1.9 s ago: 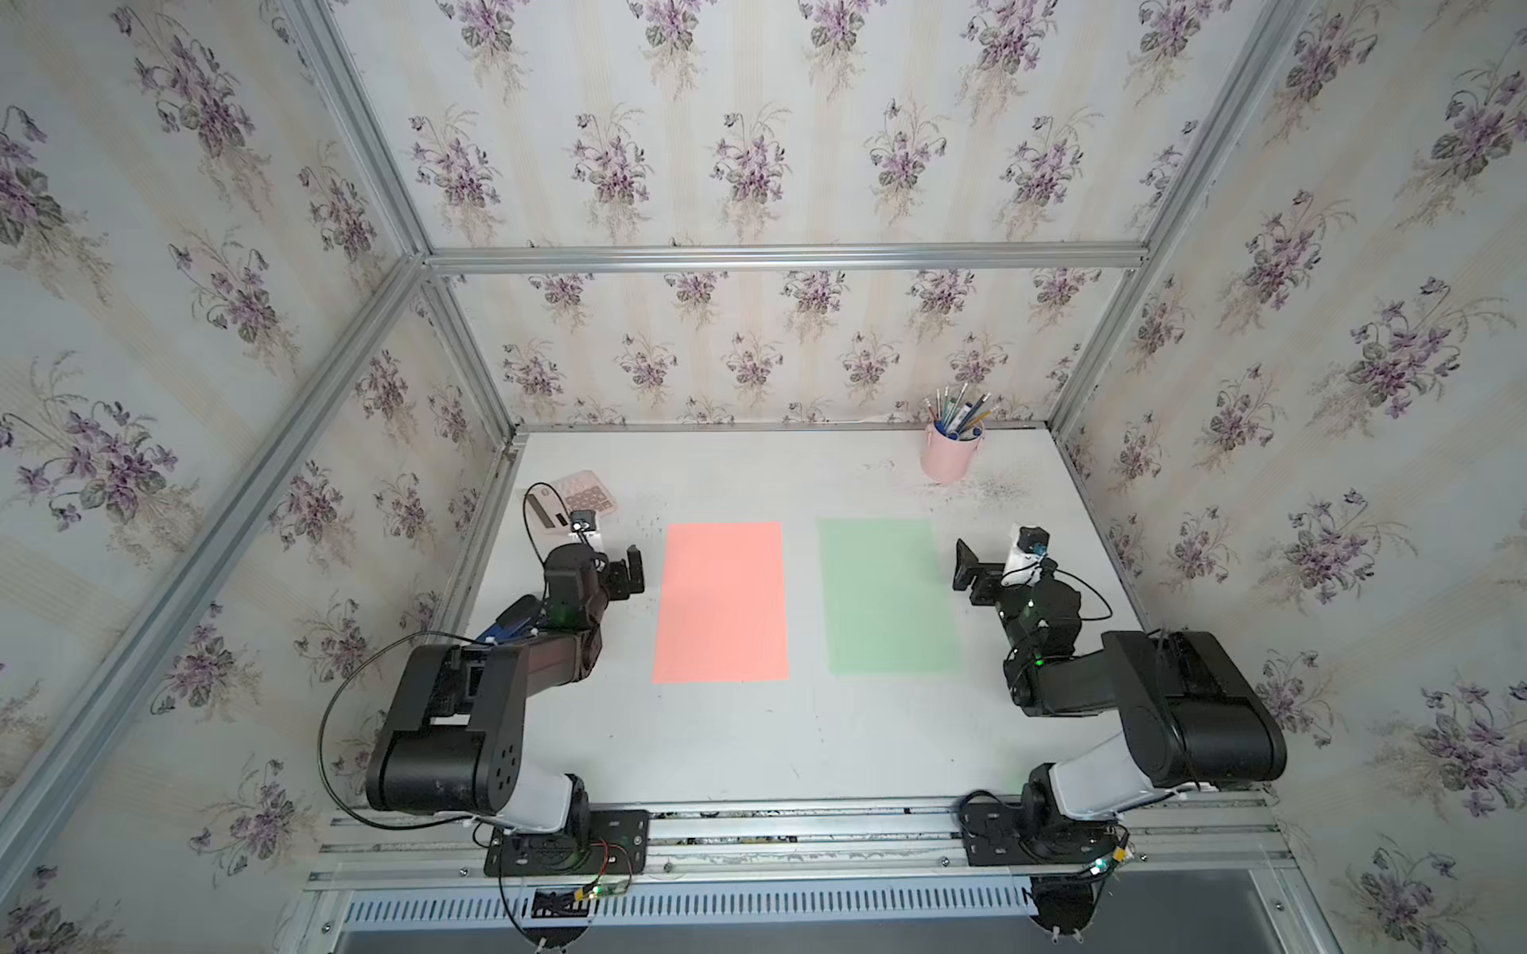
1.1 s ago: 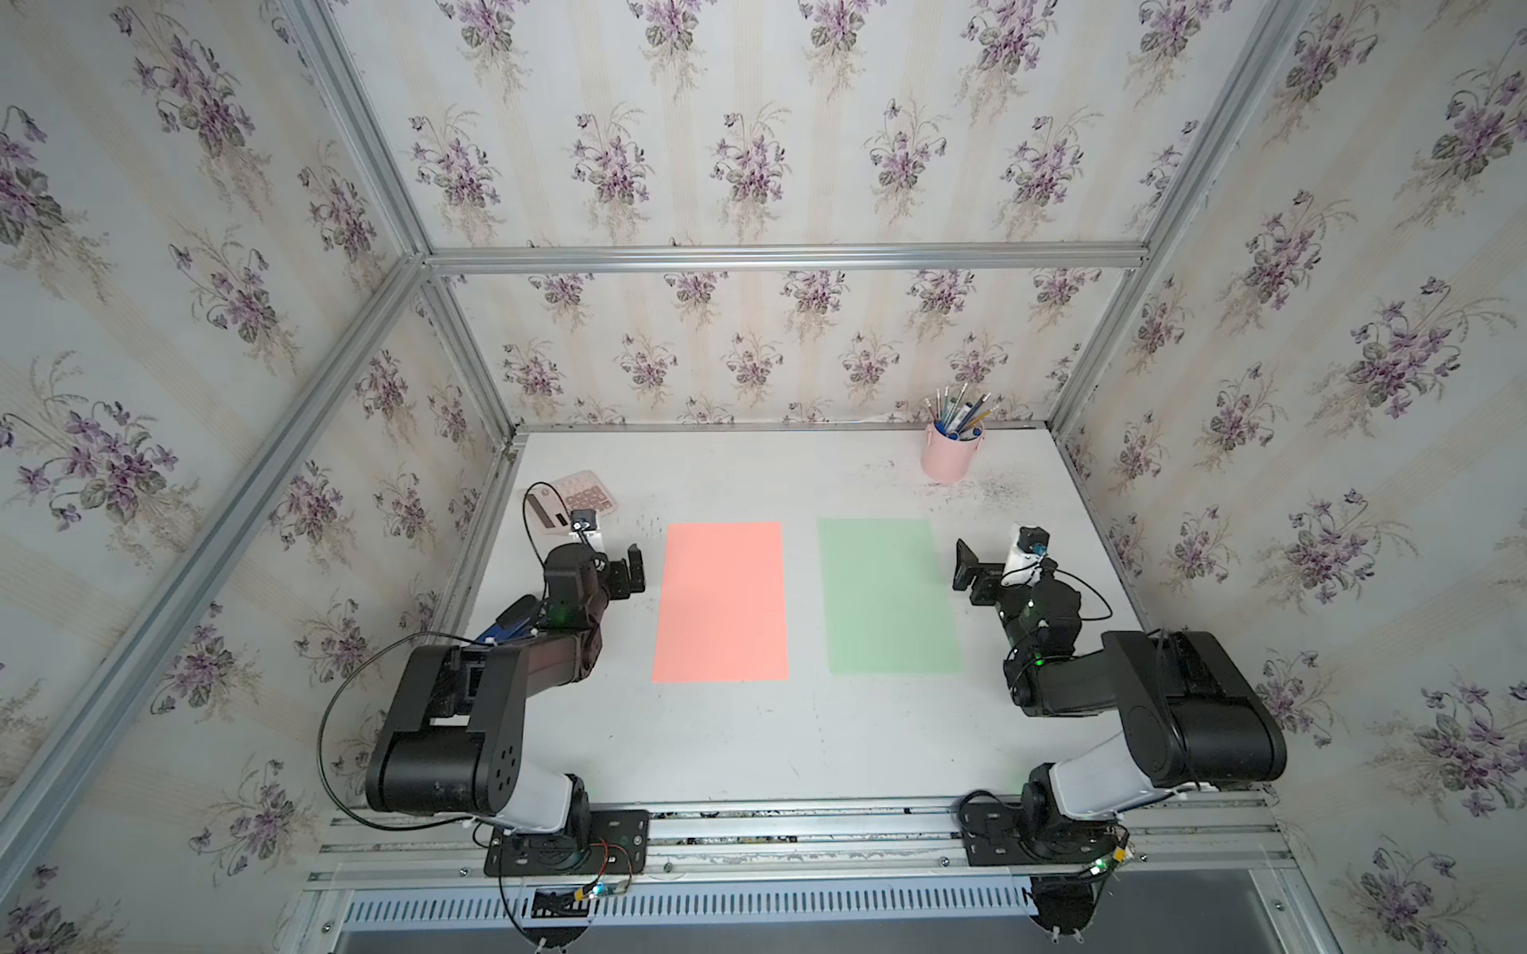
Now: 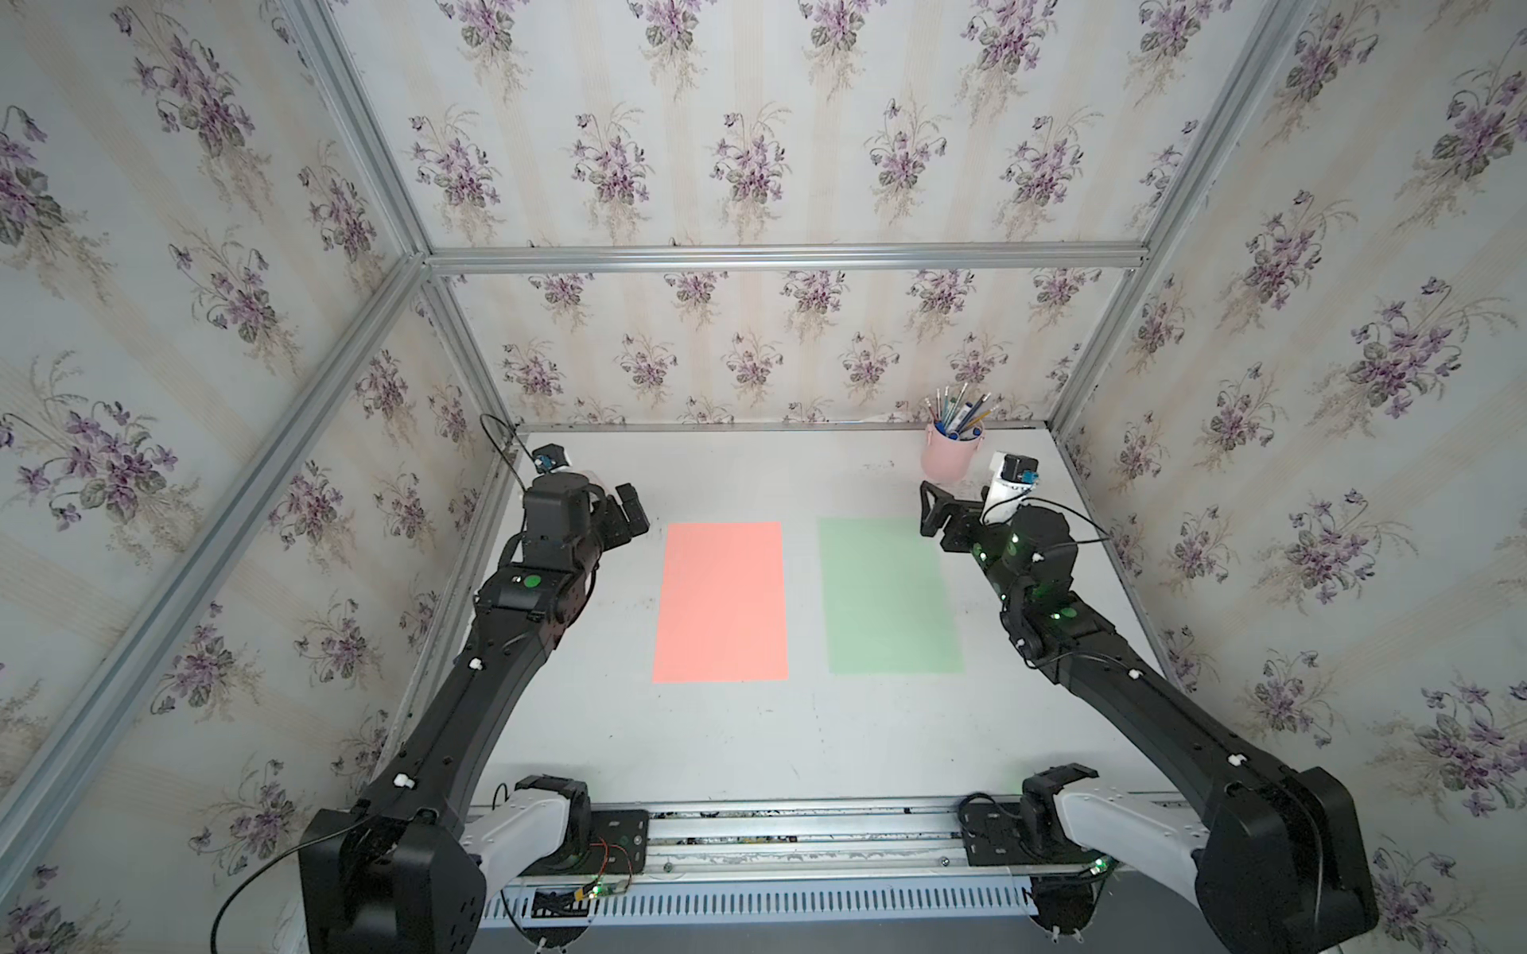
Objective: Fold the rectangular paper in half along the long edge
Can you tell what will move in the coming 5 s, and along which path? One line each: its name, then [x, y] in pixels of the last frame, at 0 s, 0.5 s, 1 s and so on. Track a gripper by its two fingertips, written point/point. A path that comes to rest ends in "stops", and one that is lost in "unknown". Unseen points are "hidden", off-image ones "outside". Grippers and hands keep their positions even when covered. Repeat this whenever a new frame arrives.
robot's left gripper: [571, 515]/[631, 493] [598, 531]/[655, 505] [629, 542]/[693, 533] [636, 562]/[678, 556] [645, 627]/[665, 622] [635, 621]/[660, 611] [645, 601]/[663, 593] [648, 602]/[665, 594] stops
robot's right gripper: [927, 483]/[983, 489] [885, 493]/[942, 503] [892, 512]/[954, 523] [844, 538]/[884, 541] [781, 589]/[818, 587] [771, 590]/[810, 589] [770, 591]/[810, 590] [766, 600]/[805, 598] [761, 605]/[800, 604] [752, 600]/[790, 599] [751, 593]/[789, 593]

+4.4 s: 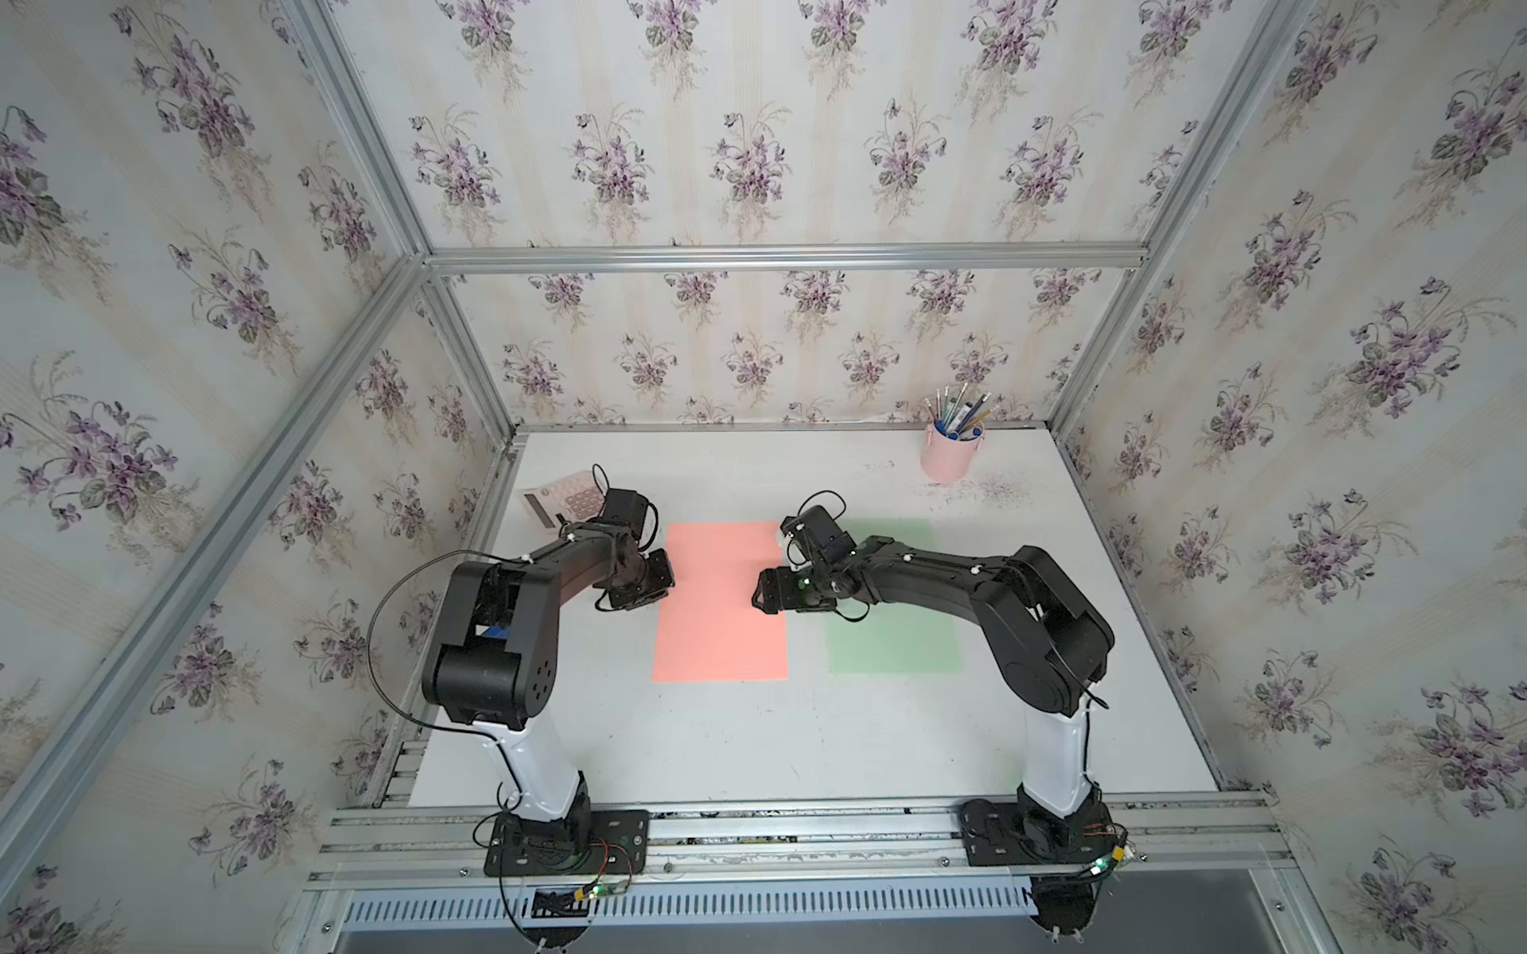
robot's right gripper: [754, 602]/[792, 601] [751, 593]/[789, 593] [747, 591]/[784, 592] [745, 591]/[777, 592] [737, 591]/[770, 591] [726, 585]/[759, 588] [716, 582]/[750, 586] [703, 582]/[738, 585] [685, 585]/[720, 587] stops

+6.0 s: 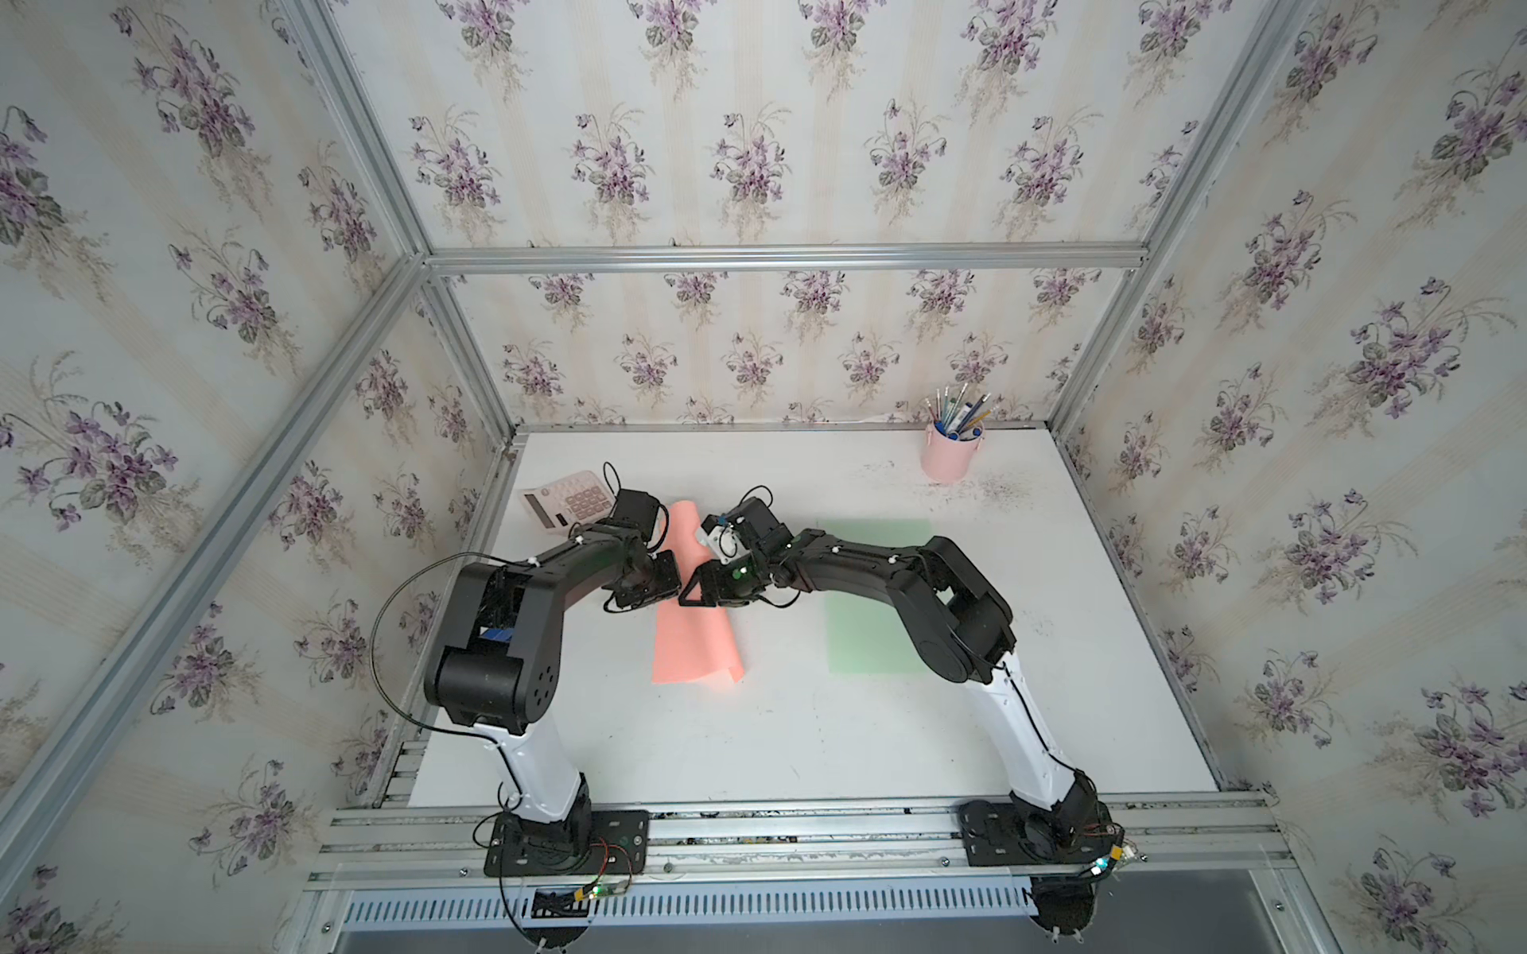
pink paper sheet: [694, 594] [702, 598] [711, 598] [724, 569] [737, 493] [741, 444] stops
robot's left gripper: [658, 601]/[676, 595] [655, 608]/[679, 600] [645, 611]/[670, 602] [622, 574]/[649, 561] [662, 531]/[678, 517] [719, 489]/[729, 478] [734, 484]/[744, 475] [742, 492]/[753, 484] [747, 491]/[752, 487] stops
robot's right gripper: [684, 607]/[703, 607] [689, 610]/[704, 613] [708, 602]/[719, 606] [708, 563]/[713, 569] [735, 471]/[733, 478] [744, 436]/[739, 444] stops

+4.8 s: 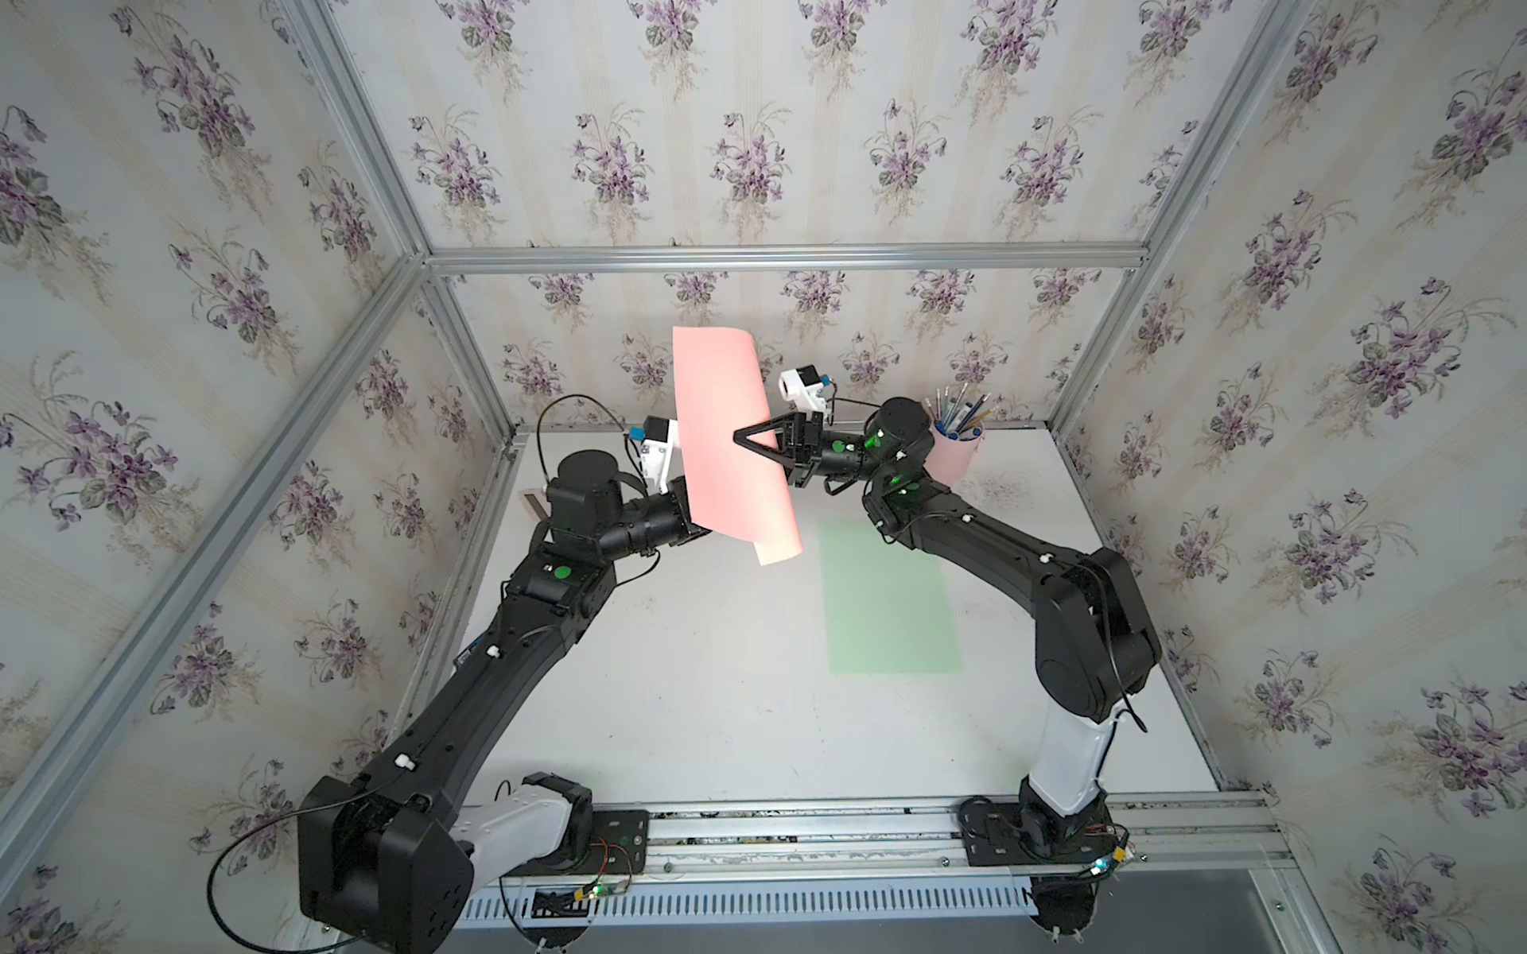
pink paper sheet: [733, 441] [729, 442] [739, 448] [744, 453] [748, 458] [749, 459] [749, 460] [760, 452] stops
robot's left gripper: [747, 492]/[748, 491] [739, 497]/[741, 496] [735, 503]/[736, 503] [731, 497]/[732, 497] [732, 500]/[733, 499] [739, 500]/[740, 499] [731, 500]/[745, 497] [700, 487]/[722, 484] [718, 478]/[737, 474] [734, 474]/[742, 472] [738, 471]/[739, 470]
robot's right gripper: [736, 435]/[733, 447] [736, 435]/[734, 449] [737, 434]/[733, 446] [744, 451]/[740, 460] [746, 449]/[743, 458] [748, 438]/[743, 446] [751, 437]/[746, 444] [767, 427]/[762, 433] [764, 428]/[760, 434] [761, 431]/[756, 437] [760, 441]/[754, 449]

